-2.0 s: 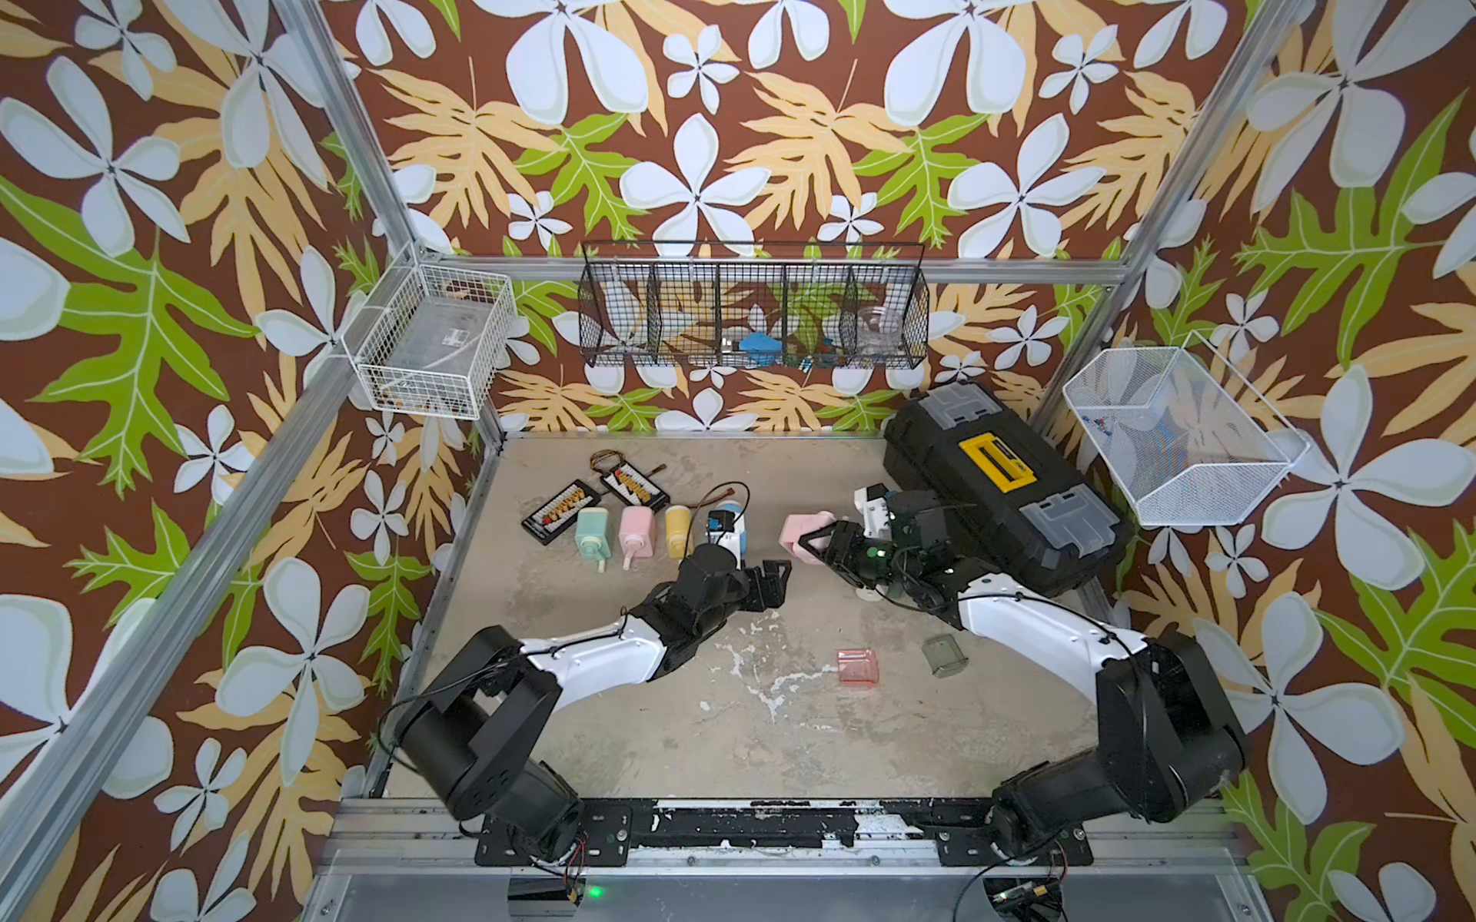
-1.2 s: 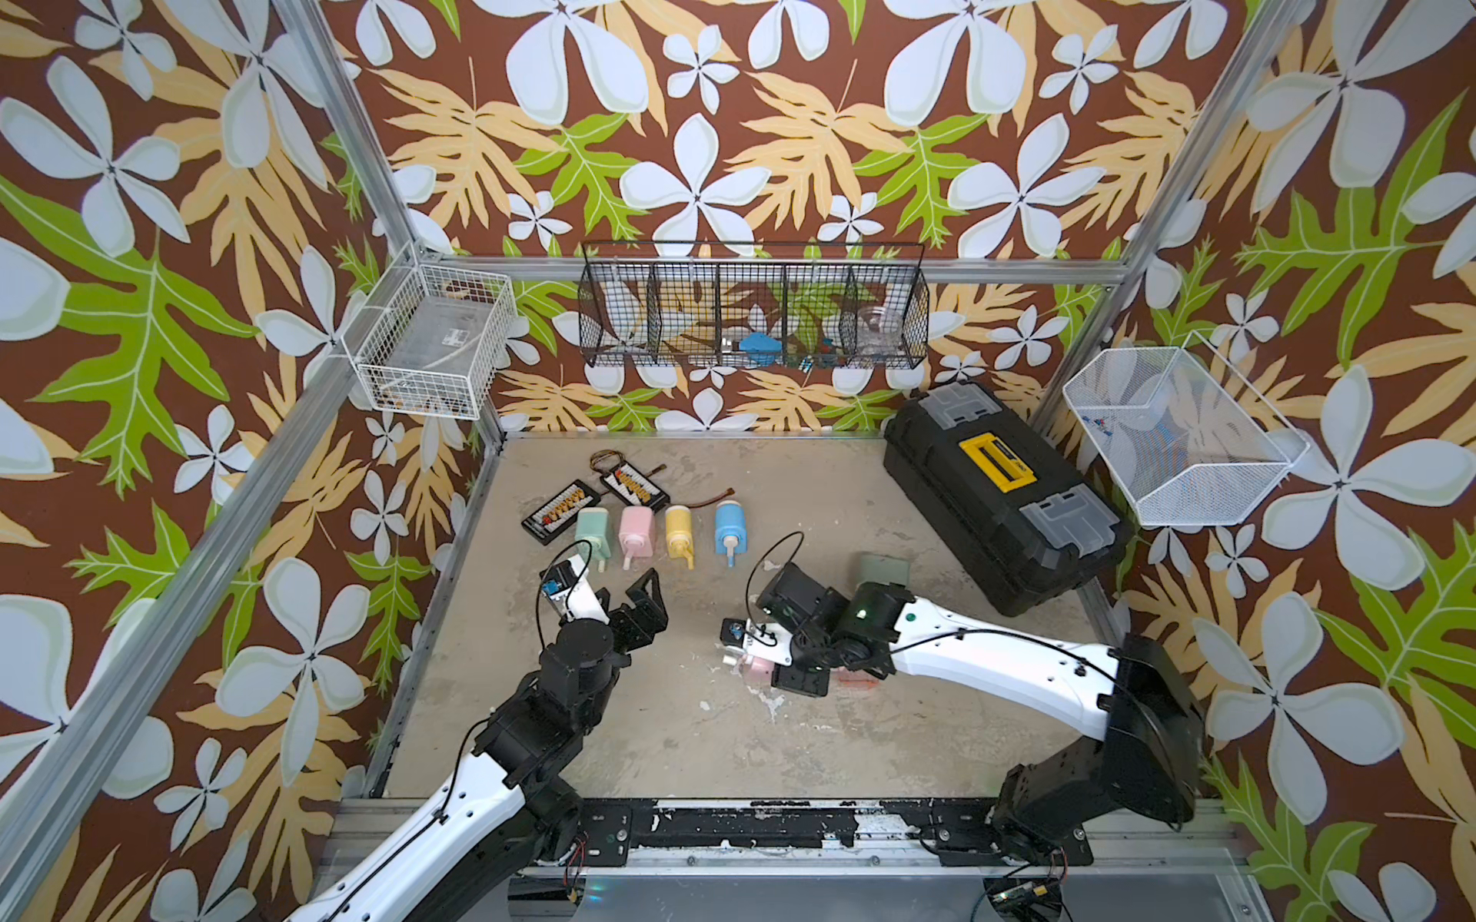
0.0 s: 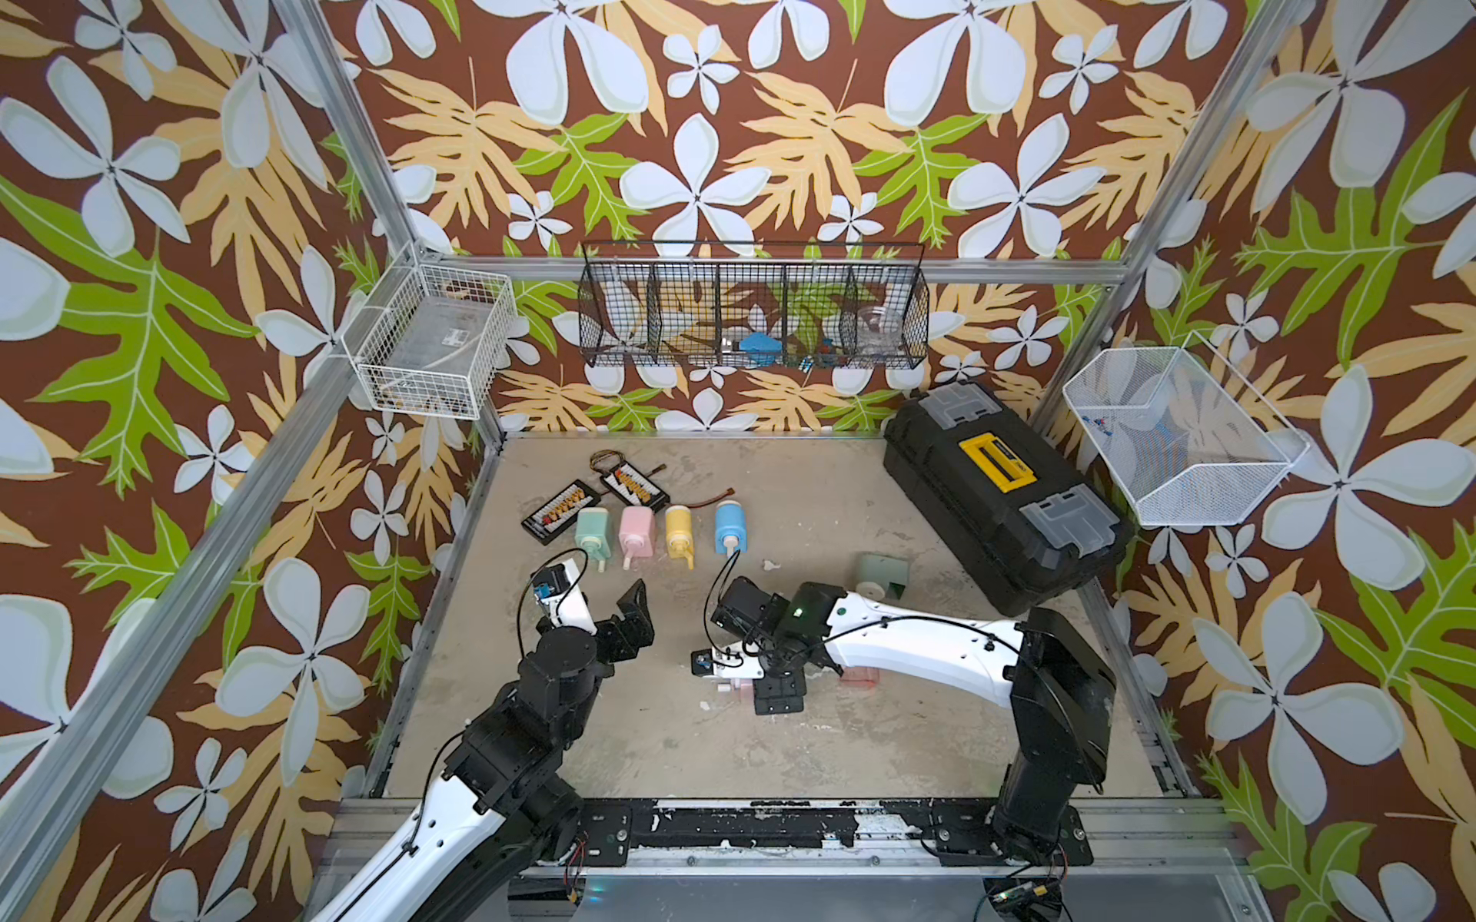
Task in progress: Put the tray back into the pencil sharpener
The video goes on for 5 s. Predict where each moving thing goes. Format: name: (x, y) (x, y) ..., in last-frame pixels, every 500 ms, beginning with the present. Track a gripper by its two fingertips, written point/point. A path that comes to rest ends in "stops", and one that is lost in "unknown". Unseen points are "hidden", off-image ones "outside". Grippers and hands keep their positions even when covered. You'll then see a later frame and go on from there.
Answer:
pink pencil sharpener: (756, 673) (756, 673) (756, 673) (757, 673) (760, 673) (765, 673) (777, 671) (786, 668) stops
clear pink tray: (858, 666) (858, 666) (858, 666) (858, 666) (858, 666) (858, 666) (845, 668) (829, 671) (826, 671) stops
robot's left gripper: (587, 596)/(642, 584) (663, 573)/(716, 608) (723, 622)/(747, 681) (735, 637)/(749, 698) (751, 648)/(758, 700) (757, 660)/(760, 695) (775, 648)/(779, 684) (783, 654)/(787, 689) stops
robot's right gripper: (769, 701)/(763, 641) (780, 650)/(808, 604) (862, 647)/(897, 649) (869, 660)/(890, 660) (874, 664)/(892, 664) (874, 666)/(891, 666) (864, 670)/(871, 670) (839, 673)/(843, 673) (838, 669)/(848, 670) (835, 674)/(843, 675) (825, 672)/(830, 672)

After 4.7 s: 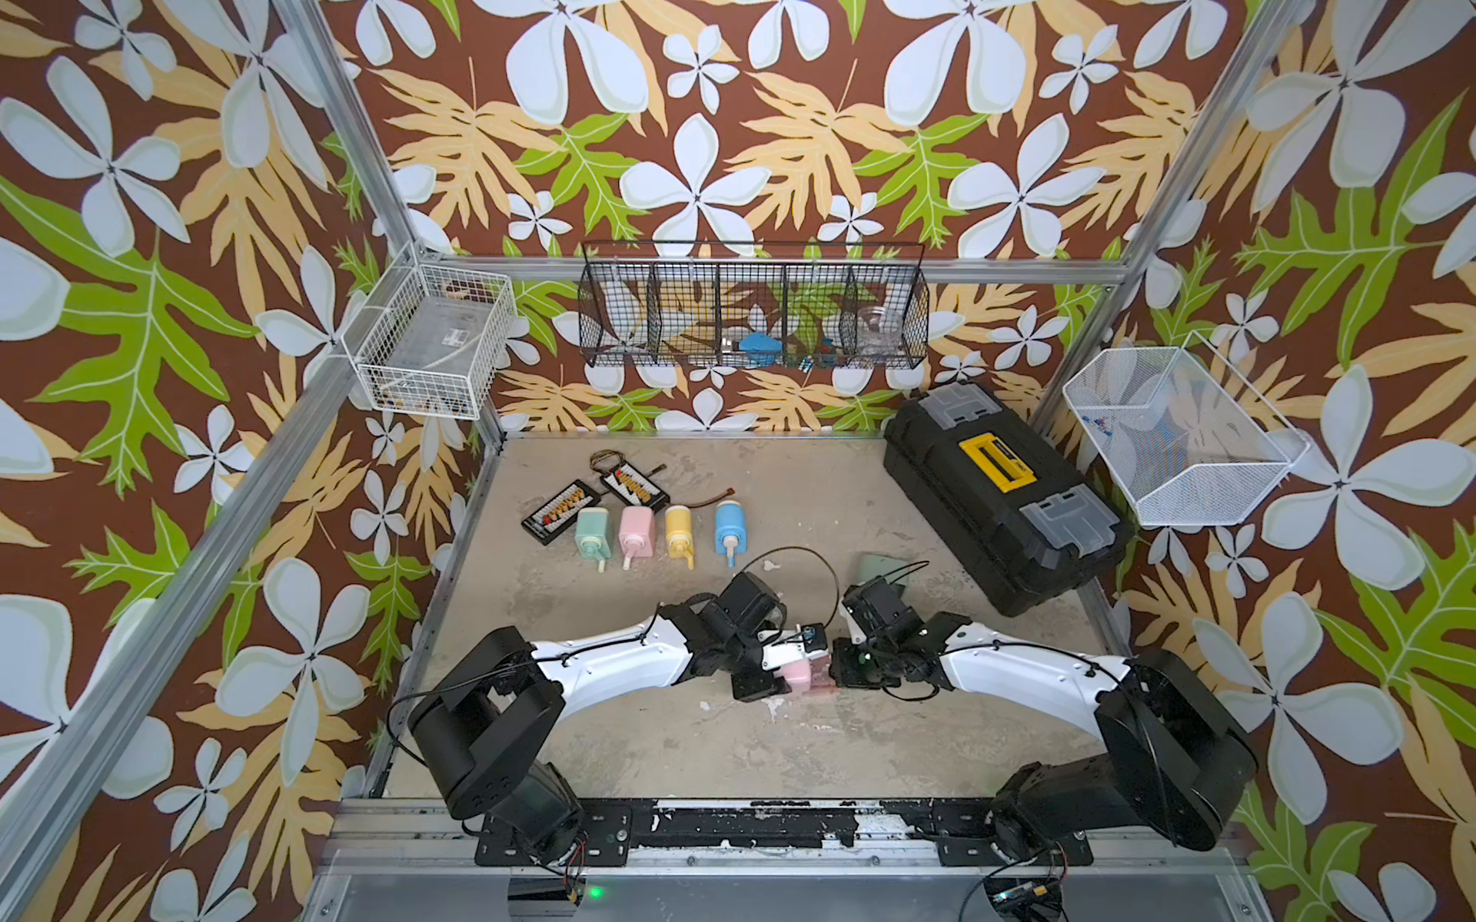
pink pencil sharpener: (789, 668) (790, 668) (791, 668) (793, 668) (791, 668) (798, 638) hidden hidden (777, 530) stops
clear pink tray: (819, 671) (816, 672) (812, 673) (803, 673) (798, 673) (803, 643) hidden hidden hidden hidden hidden
robot's left gripper: (783, 656)/(789, 690) (785, 653)/(791, 688) (784, 653)/(790, 688) (784, 653)/(790, 688) (785, 653)/(791, 688) (786, 630)/(801, 662) (783, 560)/(815, 573) (779, 532)/(813, 535) (766, 521)/(796, 521) stops
robot's right gripper: (830, 673)/(836, 674) (820, 672)/(828, 673) (844, 668)/(854, 670) (821, 678)/(827, 680) (812, 682)/(818, 684) (855, 641)/(864, 643) (880, 621)/(891, 624) (886, 616)/(898, 618) stops

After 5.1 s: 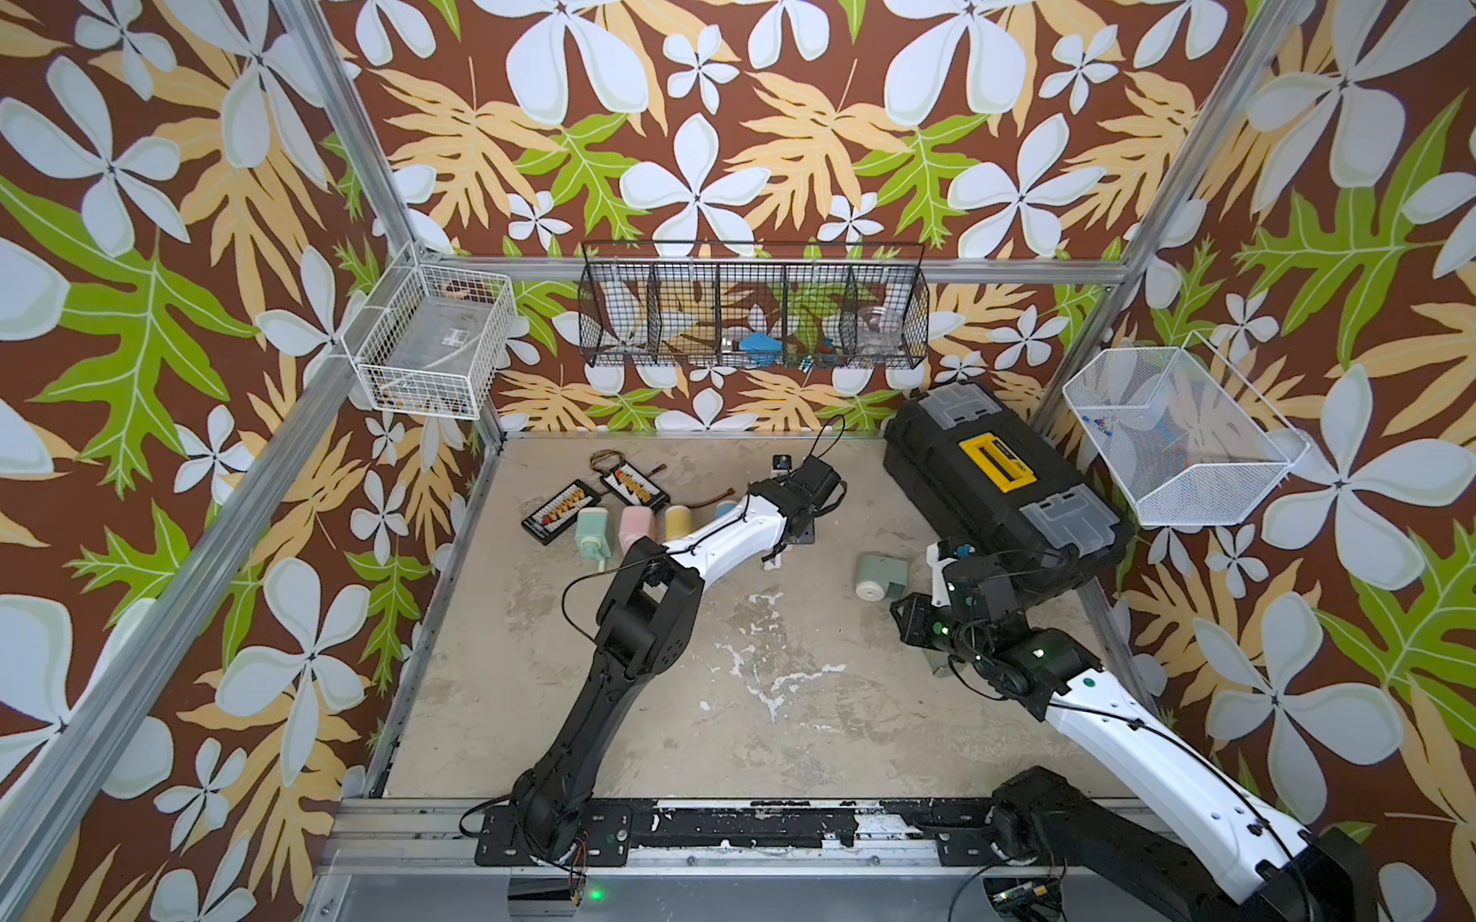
clear gray-green tray: (943, 655) (943, 655) (943, 655) (943, 655) (943, 655) (943, 655) (943, 655) (943, 655) (940, 658) (918, 645) (883, 622)
robot's left gripper: (762, 526)/(796, 526) (756, 508)/(809, 506) (733, 501)/(791, 497) (655, 543)/(718, 539) (639, 560)/(702, 559) (651, 563)/(712, 563) (655, 558)/(716, 556) (659, 558)/(720, 557) (661, 556)/(721, 556) (694, 579)/(740, 585) (780, 634)/(796, 657)
robot's right gripper: (892, 607)/(904, 609) (893, 606)/(906, 609) (893, 604)/(907, 607) (916, 589)/(932, 594) (952, 626)/(982, 642) (944, 640)/(990, 677) (946, 641)/(982, 687) (934, 636)/(969, 677) (929, 646)/(957, 675) (909, 639)/(933, 664) (864, 598)/(880, 620)

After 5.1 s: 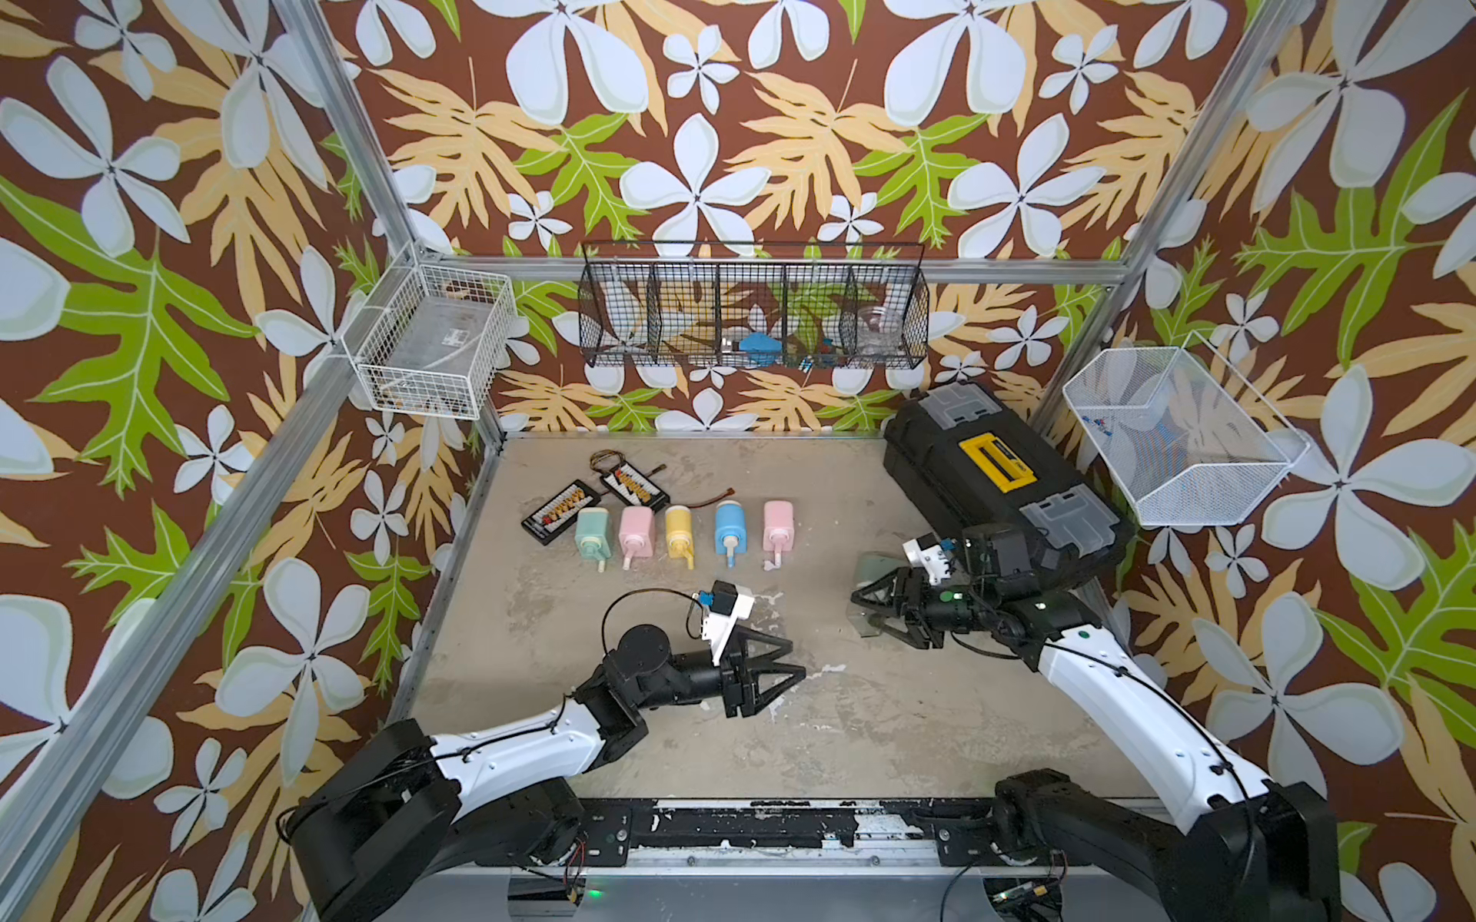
clear gray-green tray: (876, 618) (852, 623) (828, 628) (820, 629) (791, 611) hidden hidden hidden (731, 671) stops
robot's left gripper: (791, 644)/(803, 669) (806, 637)/(814, 663) (804, 626)/(813, 646) (815, 639)/(816, 642) (807, 620)/(808, 622) (762, 660)/(763, 662) (729, 683)/(730, 693) (747, 658)/(752, 685) (761, 593)/(791, 618) (749, 578)/(796, 591) (740, 575)/(792, 585)
robot's right gripper: (853, 598)/(867, 619) (812, 601)/(825, 621) (797, 612)/(809, 631) (794, 613)/(805, 634) (853, 579)/(878, 613) (902, 614)/(952, 635) (903, 620)/(953, 635) (901, 606)/(953, 615) (896, 590)/(939, 568) (869, 580)/(926, 579) (859, 575)/(913, 584)

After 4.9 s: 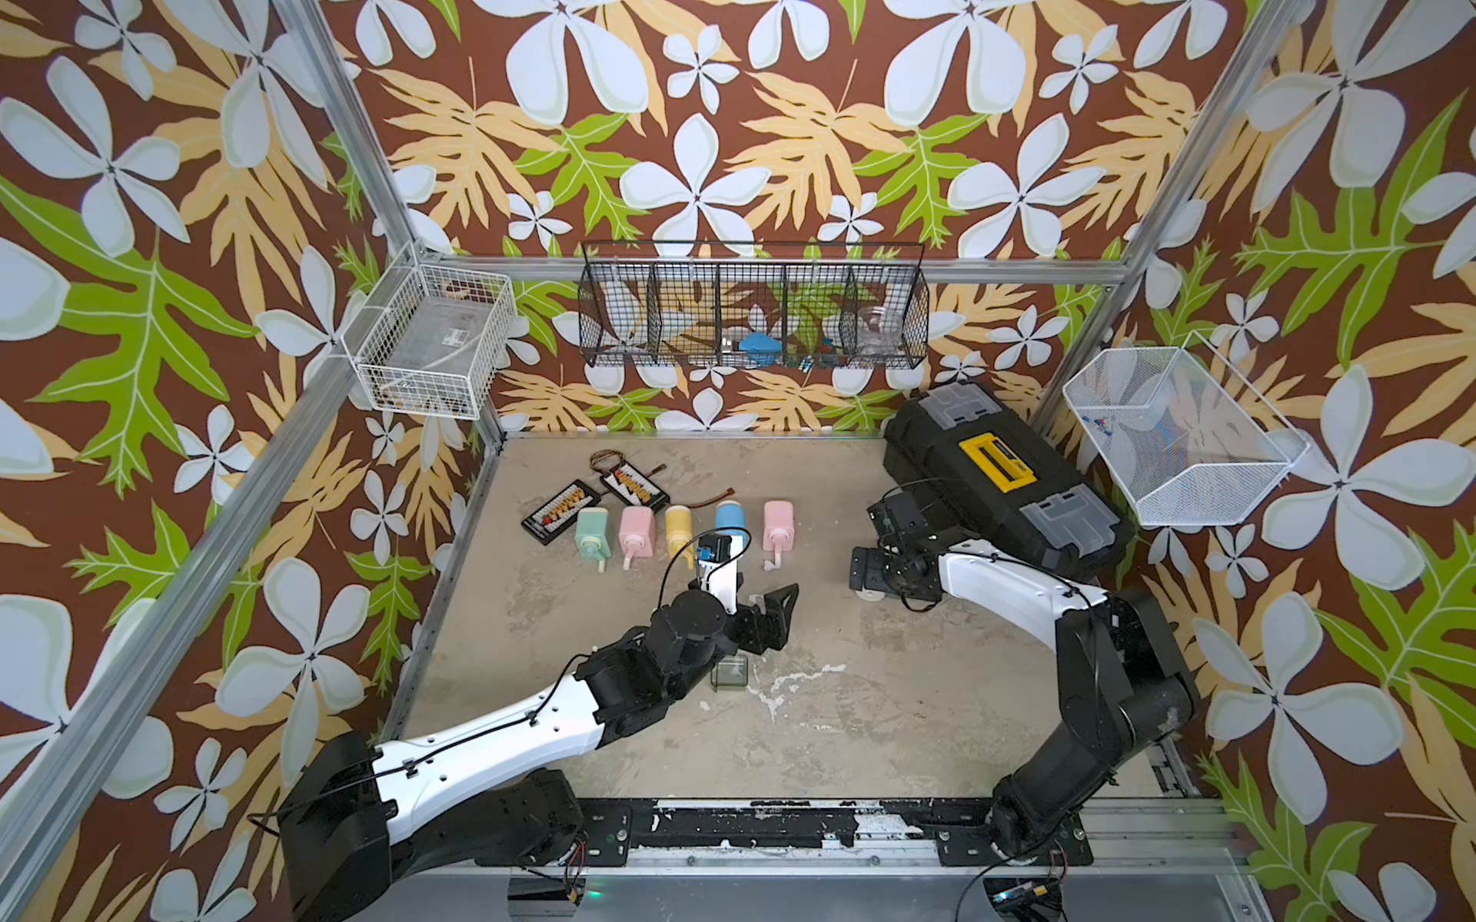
green pencil sharpener: (881, 576) (881, 576) (876, 567) (830, 595) (819, 595) (812, 599) (798, 607) (784, 615) (781, 630) (777, 648) (773, 662)
robot's left gripper: (742, 576)/(794, 587) (735, 572)/(788, 582) (732, 565)/(784, 571) (770, 578)/(813, 569) (770, 584)/(813, 577) (777, 587)/(811, 584) (782, 594)/(815, 592) (769, 595)/(805, 598) (796, 596)/(825, 623) (796, 630)/(813, 668) (779, 642)/(789, 681)
robot's right gripper: (859, 575)/(914, 583) (853, 577)/(901, 585) (851, 566)/(895, 572) (797, 602)/(835, 585) (771, 602)/(806, 578) (769, 614)/(801, 587) (773, 622)/(812, 586) (818, 644)/(860, 608) (895, 603)/(954, 597) (936, 593)/(1002, 598) (931, 630)/(977, 646)

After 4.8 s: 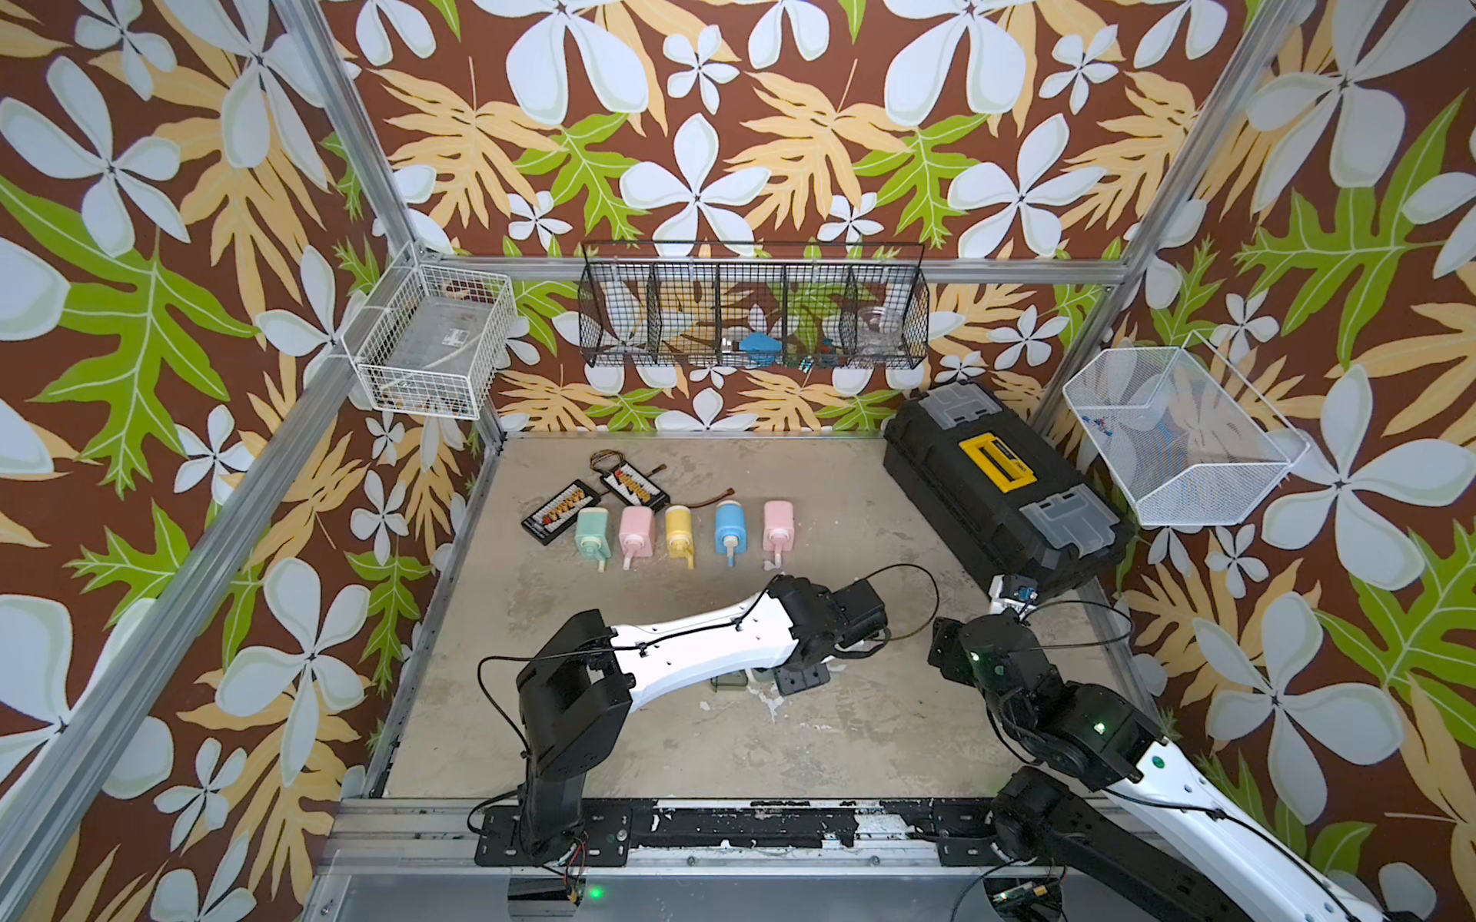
robot's left gripper: (782, 638)/(794, 677) (780, 652)/(787, 690) (784, 653)/(790, 692) (787, 648)/(794, 693) (808, 620)/(823, 678) (790, 614)/(823, 671) (686, 598)/(737, 606) (669, 648)/(701, 639) (690, 668)/(713, 662) (701, 683)/(718, 679) (712, 687)/(723, 685)
robot's right gripper: (936, 622)/(987, 636) (930, 626)/(976, 642) (934, 624)/(982, 639) (933, 623)/(985, 640) (936, 609)/(997, 625) (936, 595)/(987, 593) (843, 622)/(882, 585) (795, 675)/(805, 622) (779, 681)/(783, 634) (775, 684)/(776, 645) (771, 683)/(772, 647)

